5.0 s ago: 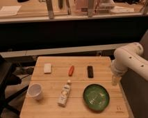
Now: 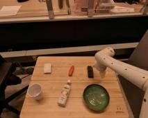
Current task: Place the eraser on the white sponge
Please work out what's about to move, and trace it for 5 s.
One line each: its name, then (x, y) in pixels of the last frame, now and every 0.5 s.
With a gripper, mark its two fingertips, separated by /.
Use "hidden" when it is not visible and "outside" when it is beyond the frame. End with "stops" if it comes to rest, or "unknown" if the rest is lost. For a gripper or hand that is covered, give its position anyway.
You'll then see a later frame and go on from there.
robot's right gripper: (103, 78)/(93, 67) (102, 78)/(92, 68) (101, 78)/(91, 69) (100, 78)/(90, 69) (100, 78)/(89, 69) (99, 78)/(89, 69) (99, 79)/(89, 70) (99, 79)/(88, 70) (99, 79)/(89, 71) stops

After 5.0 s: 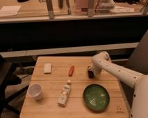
black eraser: (91, 72) (88, 72) (85, 71) (83, 70) (80, 70) (77, 69) (75, 68) (72, 68) (69, 67) (67, 67) (64, 66)
robot's right gripper: (98, 79)/(89, 71) (98, 78)/(90, 71) (95, 76)/(93, 74) (92, 73)/(91, 73) (88, 71)/(87, 71) (85, 70)/(84, 69) (82, 69)/(81, 68) (80, 68)/(79, 68) (76, 67)/(75, 67) (71, 67)/(70, 67) (66, 66)/(66, 66)

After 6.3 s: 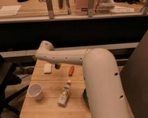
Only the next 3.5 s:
black eraser: (57, 64) (56, 63) (56, 63) (55, 62) (55, 62) stops
robot's right gripper: (60, 64)/(59, 64) (59, 64)/(58, 64) (58, 63)/(57, 63) (58, 62)/(58, 62) (59, 62)/(58, 62) stops

